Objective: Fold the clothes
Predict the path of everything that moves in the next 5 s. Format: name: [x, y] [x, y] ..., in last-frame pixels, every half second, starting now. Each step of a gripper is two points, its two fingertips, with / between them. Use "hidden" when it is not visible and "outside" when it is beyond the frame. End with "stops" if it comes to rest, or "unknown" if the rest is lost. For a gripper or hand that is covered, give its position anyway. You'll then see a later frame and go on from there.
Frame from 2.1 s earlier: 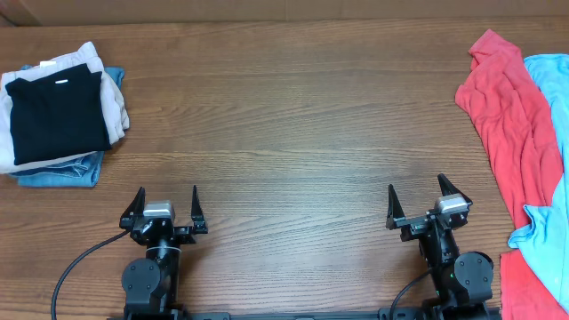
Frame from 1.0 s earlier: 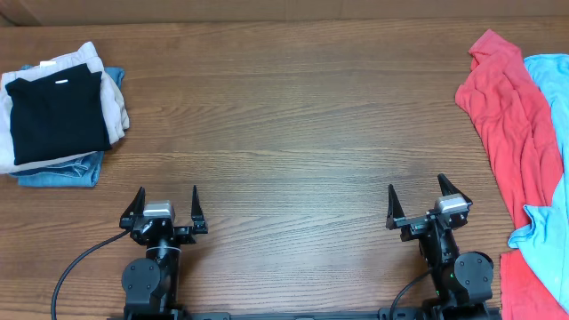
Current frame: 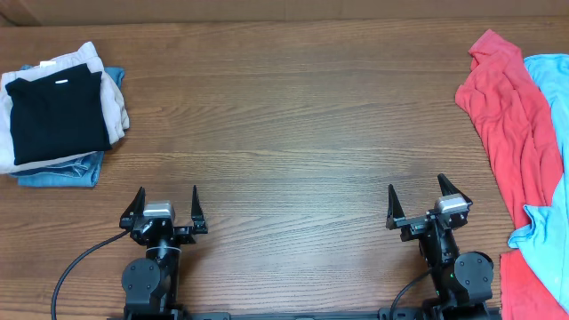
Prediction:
robot's left gripper: [144, 189]/[193, 187] [144, 189]/[193, 187] [140, 190]/[189, 186] [131, 164]/[184, 159] [149, 154]/[198, 151] stops
robot's right gripper: [391, 187]/[439, 176] [391, 186]/[439, 176] [405, 181]/[452, 179] [413, 171]/[462, 176] [417, 142]/[464, 152] [514, 185]/[546, 220] [525, 215]/[547, 249] [531, 213]/[547, 239] [531, 210]/[543, 232] [528, 219]/[533, 229] [551, 205]/[552, 207]

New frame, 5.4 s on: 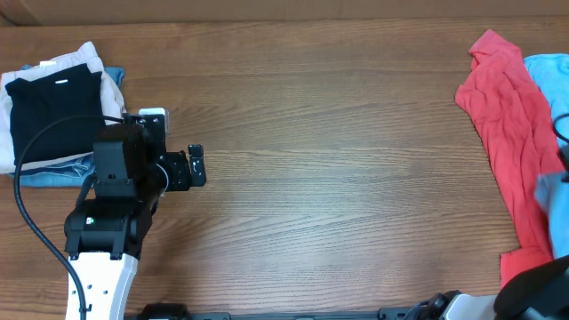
light blue printed T-shirt: [562, 158] [513, 150] [468, 143] [442, 143] [439, 145] [436, 147] [436, 147] [429, 115] [365, 112] [324, 122] [303, 126]
red shirt: [526, 169] [523, 171] [511, 177] [497, 181] [497, 181] [497, 181] [497, 181] [496, 181] [491, 182] stops
robot's left gripper: [151, 152]/[200, 149] [151, 152]/[200, 149] [151, 150]/[200, 147] [151, 150]/[199, 147] [188, 138]/[233, 142] [280, 145]/[317, 153] [301, 148]/[319, 149] [307, 94]/[307, 94] [210, 52]/[210, 52] [193, 76]/[194, 76] [167, 53]/[167, 53]
robot's right gripper: outside [417, 110]/[418, 110] [321, 116]/[321, 115] [293, 86]/[311, 82] [413, 99]/[442, 103] [466, 110]/[498, 124] stops

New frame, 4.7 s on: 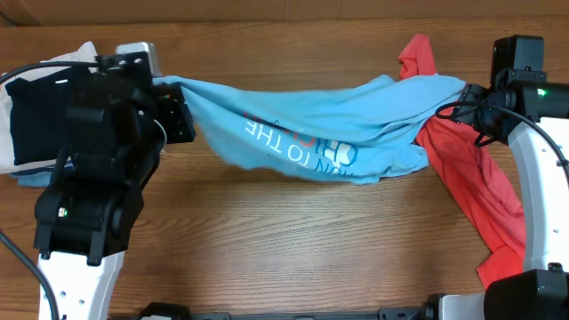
light blue printed T-shirt: [313, 126] [294, 125] [286, 124] [286, 124] [286, 124] [286, 124] [286, 124] [266, 127] [254, 128] stops
red shirt: [487, 182] [487, 182] [486, 182] [486, 182] [486, 182] [486, 182] [486, 182] [486, 182] [487, 183] [488, 184] [517, 186]
robot's left gripper: [174, 87]/[174, 87] [161, 38]/[174, 36] [206, 136]/[246, 127] [284, 188]/[317, 185] [293, 195]/[323, 188] [295, 194]/[319, 188] [299, 194]/[299, 194] [179, 178]/[179, 178] [163, 194]/[163, 194] stops
robot's right gripper: [462, 112]/[495, 126] [462, 114]/[495, 127] [462, 115]/[495, 128] [462, 115]/[495, 128] [461, 115]/[495, 128] [461, 115]/[495, 129] [461, 116]/[495, 129] [460, 116]/[496, 129] [454, 131]/[462, 133] [431, 149]/[439, 151] [494, 151]/[507, 160]

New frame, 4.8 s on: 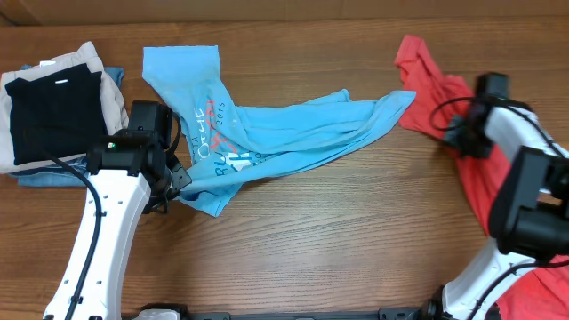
light blue printed T-shirt: [254, 128] [254, 128] [254, 128] [254, 128] [255, 128] [260, 127] [265, 125] [278, 124] [292, 123] [283, 160] [292, 89]
red shirt: [499, 184] [527, 189] [530, 194] stops
robot's left gripper: [164, 193]/[164, 193] [165, 189]/[165, 189] [165, 188]/[165, 188] [165, 188]/[165, 188] [164, 188]/[164, 188] [141, 169]/[141, 169] [158, 151]/[158, 151] [126, 100]/[126, 100] [57, 100]/[57, 100] [64, 75]/[64, 75] outside
robot's right gripper: [453, 145]/[463, 149] [509, 131]/[526, 146] [416, 103]/[438, 110] [403, 102]/[421, 109] [411, 112]/[411, 112] [458, 127]/[459, 127] [462, 128]/[463, 128] [477, 102]/[477, 102] [563, 85]/[564, 85] [546, 60]/[546, 60] [512, 3]/[512, 3]

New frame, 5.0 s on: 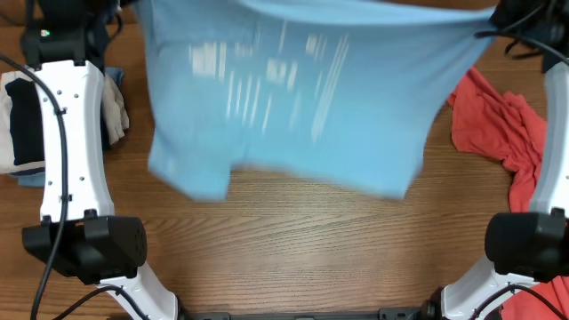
light blue printed T-shirt: [292, 89] [302, 22] [300, 105] [300, 116] [290, 130] [283, 131] [281, 124] [281, 121] stops
robot's left gripper: outside [116, 7]/[116, 7] [175, 144]/[175, 143] [174, 199]/[174, 199] [149, 217]/[149, 217] [144, 192]/[144, 192] [144, 172]/[144, 172] [144, 156]/[144, 156] [151, 149]/[151, 149] [150, 143]/[151, 142] [149, 141]/[150, 139]
robot's right gripper: [512, 3]/[512, 3] [532, 30]/[533, 30] [466, 139]/[466, 139] [468, 180]/[469, 180] [466, 203]/[466, 203] [468, 174]/[468, 175] [454, 143]/[454, 143] [446, 136]/[447, 136] [447, 123]/[447, 123] [448, 117]/[448, 117] [439, 118]/[439, 118]

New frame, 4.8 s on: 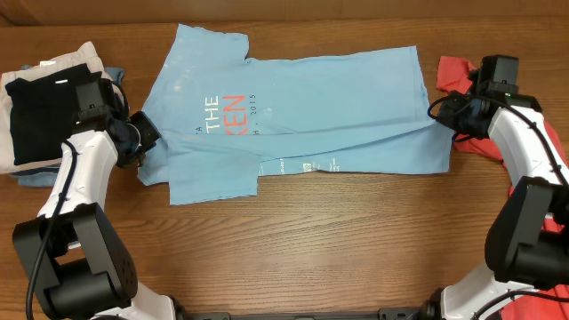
robot's left gripper: [149, 140]/[150, 139] [153, 156]/[159, 152] [162, 159]/[171, 153] [167, 165]/[172, 162] [181, 158]/[181, 158] [163, 153]/[166, 151] [162, 156]/[170, 153] [170, 152]/[171, 152] [177, 162]/[177, 161] [168, 126]/[168, 126] [160, 108]/[160, 108]
robot's right gripper: [446, 117]/[446, 117] [428, 113]/[428, 113] [418, 124]/[425, 127] [417, 130]/[425, 133] [417, 131]/[425, 133] [417, 131]/[425, 134] [417, 131]/[425, 134] [417, 131]/[425, 134] [417, 131]/[425, 134] [418, 128]/[425, 131] [419, 114]/[426, 117]

